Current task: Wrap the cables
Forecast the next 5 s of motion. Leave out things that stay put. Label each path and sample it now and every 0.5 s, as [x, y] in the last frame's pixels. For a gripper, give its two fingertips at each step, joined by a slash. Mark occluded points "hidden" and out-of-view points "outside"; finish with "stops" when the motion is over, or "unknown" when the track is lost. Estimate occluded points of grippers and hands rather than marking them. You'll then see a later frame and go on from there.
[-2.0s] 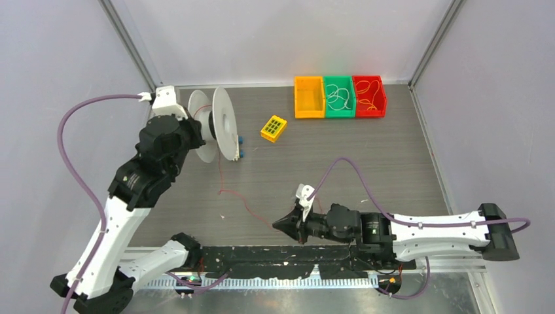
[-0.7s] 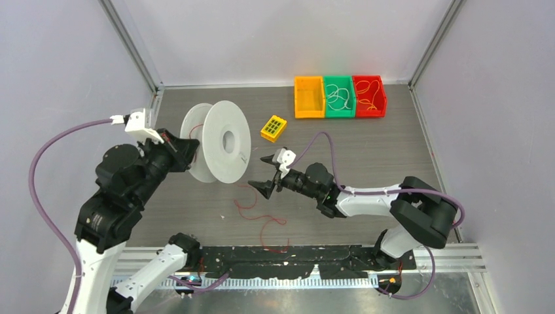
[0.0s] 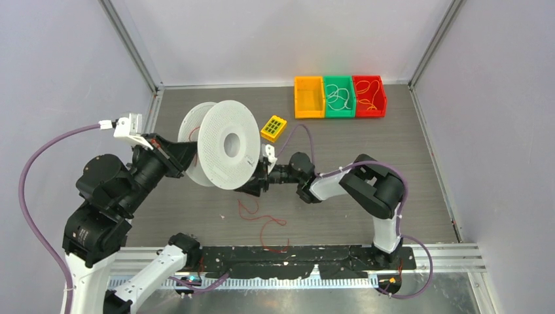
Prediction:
white cable spool: [219, 145] [208, 126] [209, 131] [222, 157] [233, 173] [237, 179] [235, 177] [231, 166] [220, 148] [211, 132] [226, 149]
thin red cable: [249, 204] [248, 197] [244, 199] [267, 194] [272, 185] [270, 190] [265, 194] [259, 189] [249, 187] [239, 185] [245, 181]
robot's left gripper: [197, 141]/[198, 141] [190, 126]/[191, 125] [192, 122]/[193, 122] [211, 149]/[212, 149] [223, 161]/[224, 162] [224, 165]/[225, 166] [220, 163]/[221, 164] [212, 152]/[213, 152] [201, 140]/[202, 140] [194, 126]/[195, 126] [213, 137]/[214, 137]
robot's right gripper: [234, 189]/[234, 177] [228, 212]/[228, 210] [221, 224]/[221, 223] [241, 152]/[241, 152] [267, 147]/[267, 147] [272, 174]/[272, 172] [267, 188]/[268, 183] [259, 210]/[260, 204] [256, 221]/[258, 216] [251, 237]/[251, 236] [233, 181]/[233, 180]

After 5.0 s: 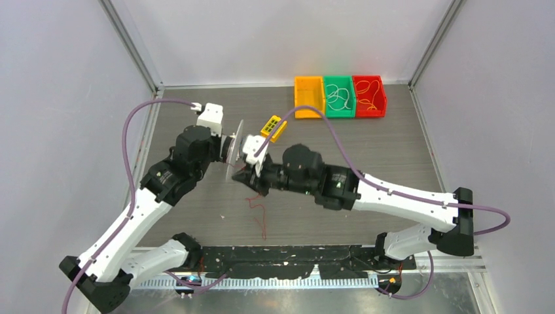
white cable spool: [226, 150] [234, 181] [238, 190] [242, 188] [240, 173] [230, 154] [219, 140] [224, 150] [231, 165] [241, 183] [249, 191]
thin red cable: [245, 180] [256, 174] [263, 190] [264, 191] [260, 183] [248, 171] [236, 164] [241, 166] [246, 169] [252, 181] [257, 190]
robot's left gripper: [214, 138]/[215, 138] [229, 169]/[230, 170] [224, 177]/[225, 178] [228, 172]/[229, 173] [219, 157]/[220, 158] [208, 144]/[209, 144] [200, 136]/[201, 136] [212, 138]/[213, 138] [224, 153]/[225, 154] [230, 169]/[231, 171] [238, 178]/[238, 179]
robot's right gripper: [234, 176]/[234, 176] [257, 151]/[257, 151] [276, 181]/[276, 178] [270, 203]/[271, 199] [270, 214]/[270, 210] [269, 220]/[269, 218] [259, 225]/[259, 225] [244, 193]/[244, 192] [263, 158]/[263, 157] [276, 170]/[276, 170] [276, 187]/[276, 186]

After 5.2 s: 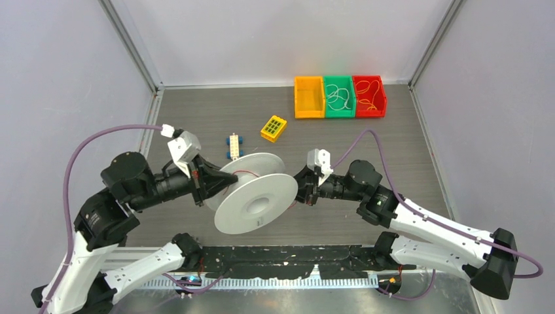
white cable spool: [252, 192] [249, 177] [243, 163] [237, 152] [239, 144] [229, 137] [220, 140] [224, 145] [233, 154] [241, 173] [248, 187]
thin red cable: [259, 192] [259, 185] [257, 177] [248, 162] [245, 156] [235, 152] [228, 153] [231, 155] [239, 161] [247, 176] [256, 190]
robot's left gripper: [237, 175]/[238, 176] [231, 161]/[232, 162] [222, 150]/[223, 151] [215, 142]/[216, 142] [219, 137]/[220, 137] [212, 133]/[214, 133] [203, 136]/[204, 136] [203, 135]/[204, 135] [222, 143]/[223, 143] [237, 165]/[237, 166] [243, 180]/[243, 182]
robot's right gripper: [275, 189]/[276, 187] [272, 200]/[273, 194] [272, 208]/[272, 205] [268, 212]/[268, 211] [243, 213]/[243, 212] [240, 211]/[240, 211] [244, 218]/[245, 217] [244, 216]/[244, 215] [241, 192]/[241, 192] [262, 177]/[262, 176] [285, 185]/[285, 184]

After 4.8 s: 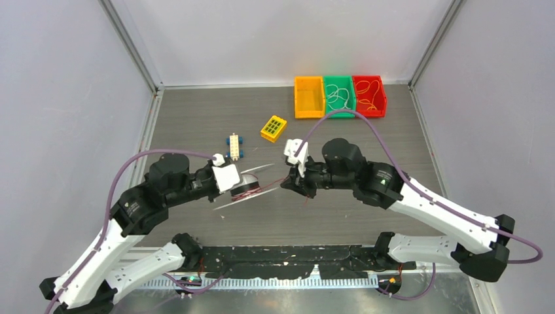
white cable spool: [246, 185] [251, 192] [263, 192] [269, 186] [267, 181] [268, 179] [268, 177] [269, 179] [264, 188] [263, 213] [261, 218]
thin red cable: [255, 188] [258, 193] [266, 190] [270, 184] [269, 179] [269, 178] [265, 174] [255, 170] [254, 179] [259, 201] [259, 205]
robot's left gripper: [241, 176]/[241, 177] [244, 181]/[244, 183] [248, 170]/[249, 171] [251, 164]/[252, 165] [248, 161]/[248, 162] [248, 160]/[249, 161] [247, 157]/[247, 158] [250, 158]/[251, 159] [255, 167]/[255, 168] [262, 192]/[263, 193] [263, 197]/[263, 198]
robot's right gripper: [282, 184]/[282, 183] [287, 193]/[287, 192] [287, 176]/[287, 176] [288, 173]/[288, 172] [292, 181]/[294, 177] [292, 186]/[294, 180] [294, 198]/[297, 187] [300, 210]/[304, 194] [334, 179]/[343, 163] [287, 154]/[295, 134] [253, 168]/[257, 153]

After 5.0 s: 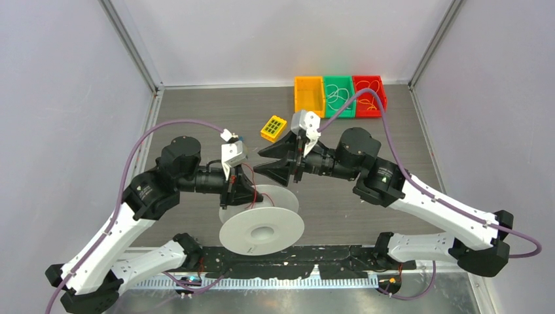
white cable spool: [261, 218] [262, 218] [258, 206] [254, 188] [260, 189] [262, 191] [261, 188] [264, 187] [270, 189] stops
thin red cable: [258, 205] [260, 206] [260, 200] [258, 191] [262, 194] [264, 197] [264, 194] [265, 188] [270, 188] stops
robot's left gripper: [263, 197]/[263, 198] [264, 197]/[264, 198] [255, 186]/[256, 187] [250, 175]/[251, 176] [255, 179]/[256, 180] [259, 181]/[259, 182] [257, 178]/[257, 179] [253, 168]/[253, 169] [260, 167]/[260, 168] [264, 174]/[264, 175] [264, 166]/[264, 167]
robot's right gripper: [254, 168]/[258, 153] [246, 169]/[248, 158] [277, 164]/[278, 164] [291, 169]/[291, 169] [290, 177]/[290, 177] [281, 176]/[281, 177] [285, 172]/[286, 179] [314, 165]/[316, 169] [321, 177]/[327, 168] [320, 189]/[326, 173] [334, 180]/[338, 161]

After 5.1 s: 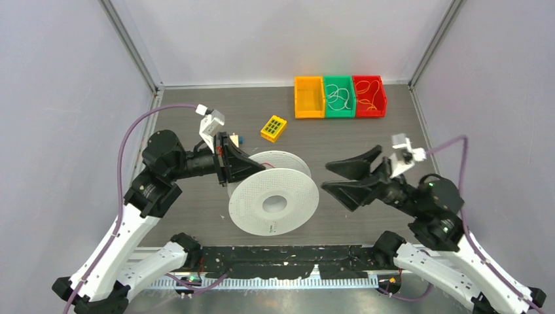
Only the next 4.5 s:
white cable spool: [272, 192] [274, 189] [277, 189] [285, 182] [287, 178] [297, 172] [304, 161] [311, 154] [312, 157] [320, 159]
thin red cable: [272, 190] [274, 187] [277, 187] [285, 181] [287, 178] [297, 172] [304, 161] [311, 154] [312, 157] [320, 159]
robot's left gripper: [264, 166]/[265, 167] [267, 164]/[268, 165] [267, 165]/[268, 166] [264, 162]/[266, 166] [257, 156]/[261, 162] [245, 152]/[252, 161] [216, 152]/[241, 165] [208, 160]/[234, 171] stops
robot's right gripper: [321, 181]/[325, 163] [298, 182]/[298, 177] [296, 183]/[296, 183] [300, 178]/[300, 177] [299, 173]/[299, 172] [303, 164]/[303, 164] [311, 144]/[311, 144] [319, 137]/[319, 137] [323, 138]/[323, 140] [332, 139]/[333, 149]

